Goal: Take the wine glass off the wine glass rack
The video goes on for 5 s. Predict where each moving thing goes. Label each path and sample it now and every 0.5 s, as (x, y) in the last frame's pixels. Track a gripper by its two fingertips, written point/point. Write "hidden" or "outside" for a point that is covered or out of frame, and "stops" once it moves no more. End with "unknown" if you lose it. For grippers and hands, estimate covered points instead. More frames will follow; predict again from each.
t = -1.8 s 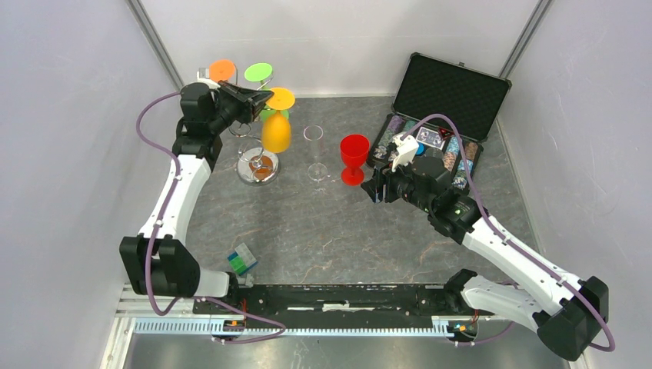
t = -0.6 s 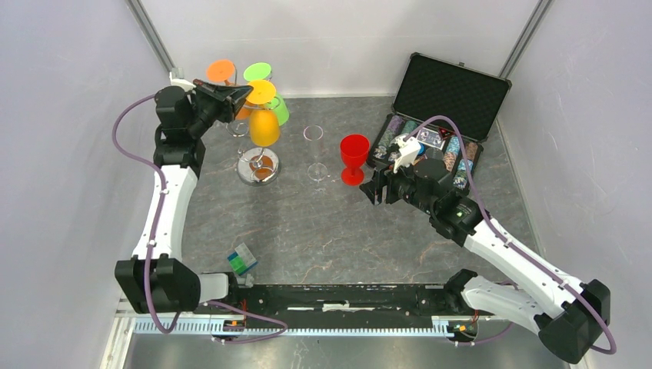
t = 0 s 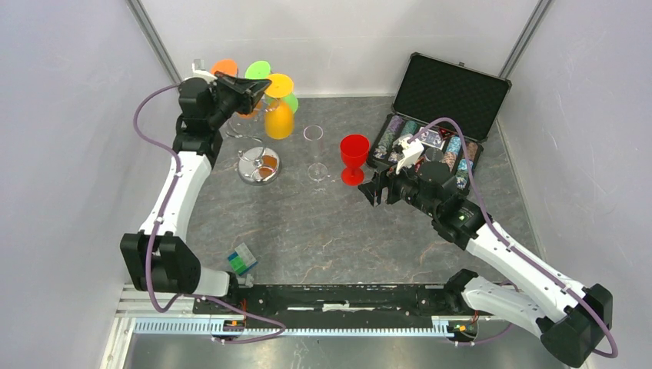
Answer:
yellow plastic wine glass: (279, 111) (290, 109) (294, 99) (329, 127) (364, 156) (365, 155) (366, 154) (371, 157) (377, 150) (384, 161) (388, 198)
robot's left gripper: (270, 81)/(270, 81) (286, 81)/(286, 81) (289, 73)/(289, 73) (307, 77)/(307, 77) (341, 124)/(341, 124) (333, 122)/(333, 122) (327, 118)/(327, 118) (333, 121)/(333, 121) (334, 140)/(317, 126) (281, 163)/(299, 158) (253, 166)/(279, 160)
robot's right gripper: (360, 184)/(380, 174) (360, 185)/(380, 174) (358, 186)/(379, 174) (359, 184)/(373, 172) (379, 172)/(380, 158) (392, 181)/(386, 162) (388, 184)/(381, 169) (385, 179)/(385, 178) (389, 173)/(389, 173) (387, 176)/(387, 176) (389, 212)/(389, 212)

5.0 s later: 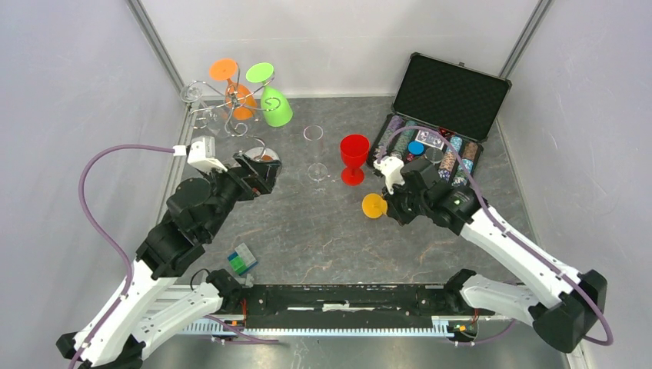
yellow plastic wine glass: (388, 202) (376, 194) (367, 192) (362, 190) (362, 188) stops
robot's left gripper: (253, 166)/(278, 160) (246, 167)/(271, 162) (235, 169)/(260, 164) (232, 170)/(257, 164) (235, 171)/(261, 165) (238, 171)/(264, 165) (235, 151)/(262, 142) (217, 98)/(245, 81) (166, 100)/(176, 74) (172, 106)/(172, 81) (191, 98)/(190, 84)
robot's right gripper: (389, 213)/(389, 213) (378, 205)/(378, 205) (365, 199)/(367, 197) (358, 191)/(365, 184) (356, 185)/(356, 185) (350, 184)/(350, 184) (343, 185)/(354, 175) (351, 174)/(370, 159) (351, 188)/(368, 172) (346, 196)/(361, 180) (345, 199)/(360, 182)

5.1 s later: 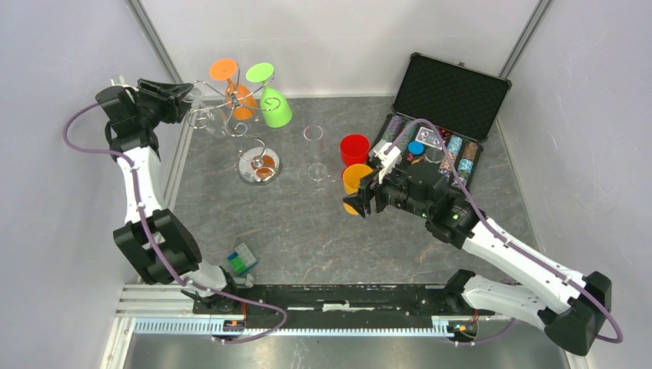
clear wine glass: (208, 113) (208, 113) (205, 113) (202, 113) (194, 111) (199, 102) (202, 102) (198, 115) (182, 137) (201, 160) (247, 173)
robot's left gripper: (191, 97)/(191, 85) (189, 101)/(190, 89) (187, 100)/(188, 91) (185, 93)/(185, 93) (180, 86)/(180, 86) (176, 73)/(176, 73) (194, 75)/(194, 75) (189, 90)/(189, 90) (165, 111)/(165, 111) (190, 143)/(190, 143) (237, 154)/(237, 154)
robot's right gripper: (344, 198)/(359, 181) (345, 200)/(359, 184) (345, 201)/(359, 184) (345, 202)/(359, 186) (344, 201)/(359, 185) (343, 199)/(358, 183) (344, 199)/(359, 183) (344, 202)/(360, 183) (346, 205)/(361, 184) (342, 212)/(354, 191) (333, 213)/(341, 187)

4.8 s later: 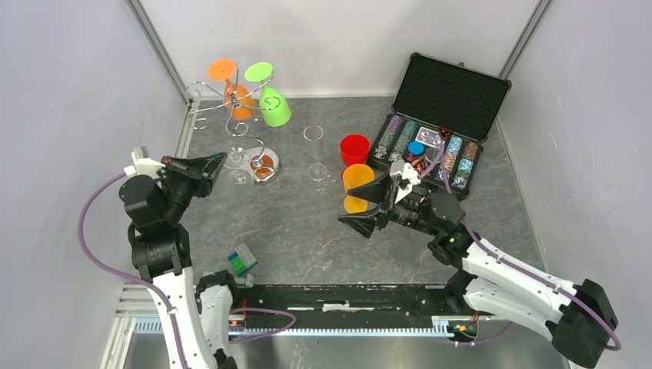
clear wine glass: (239, 170) (265, 180) (269, 180) (272, 180) (275, 180) (287, 177) (305, 173) (323, 169) (328, 166) (327, 164) (324, 161)
robot's left gripper: (224, 153)/(224, 153) (251, 160)/(251, 160) (257, 163)/(257, 163) (259, 164)/(259, 164) (258, 163)/(258, 163) (260, 176)/(257, 160) (268, 189)/(268, 175) (289, 185)/(289, 173) (307, 178)/(302, 169) (313, 170)/(312, 169) (311, 171)/(310, 171)
robot's right gripper: (338, 216)/(347, 192) (309, 205)/(315, 177) (270, 201)/(276, 173) (265, 190)/(271, 168) (264, 177)/(264, 177) (305, 166)/(305, 166) (355, 143)/(355, 143) (349, 141)/(349, 141) (343, 136)/(343, 136) (350, 136)/(350, 136) (352, 139)/(352, 139)

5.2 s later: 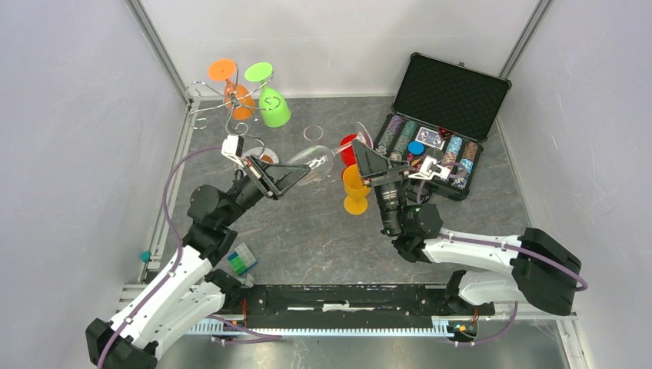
clear wine glass: (322, 160) (296, 150) (287, 176) (299, 180) (311, 183) (319, 186) stops
robot's left gripper: (308, 164)/(308, 164) (293, 156)/(294, 156) (293, 182)/(293, 182) (321, 173)/(321, 173) (326, 182)/(326, 182) (326, 186)/(328, 187) (314, 165)/(339, 172) (283, 110)/(317, 114) (214, 64)/(225, 52) (213, 81)/(219, 65) (211, 78)/(214, 63)
robot's right gripper: (355, 139)/(357, 141) (365, 161)/(371, 162) (382, 177)/(394, 176) (384, 190)/(397, 189) (382, 192)/(395, 192) (385, 192)/(397, 192) (387, 193)/(399, 193) (385, 191)/(403, 190) (388, 190)/(407, 192) (396, 189)/(413, 192) (384, 192)/(404, 194)

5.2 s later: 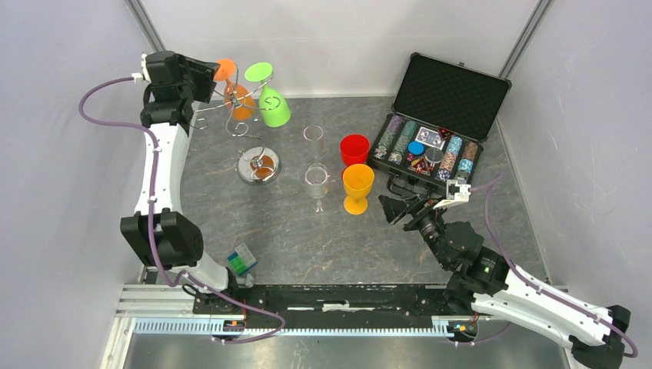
orange plastic wine glass: (234, 92) (233, 91) (225, 91) (231, 88) (238, 86) (244, 84) (232, 83) (221, 80) (223, 70) (229, 54) (236, 38)
robot's left gripper: (215, 81)/(217, 65) (217, 78)/(219, 64) (218, 71)/(218, 71) (220, 65)/(220, 65) (221, 58)/(221, 58) (236, 63)/(236, 63) (217, 60)/(217, 60) (212, 60)/(212, 60) (208, 56)/(208, 56) (196, 33)/(196, 33) (197, 21)/(197, 21)
robot's right gripper: (380, 195)/(401, 195) (380, 194)/(400, 195) (380, 194)/(399, 194) (380, 194)/(399, 194) (381, 194)/(400, 194) (385, 194)/(402, 194) (385, 194)/(402, 195) (385, 194)/(402, 195) (383, 194)/(402, 194) (379, 196)/(398, 193) (367, 199)/(388, 193)

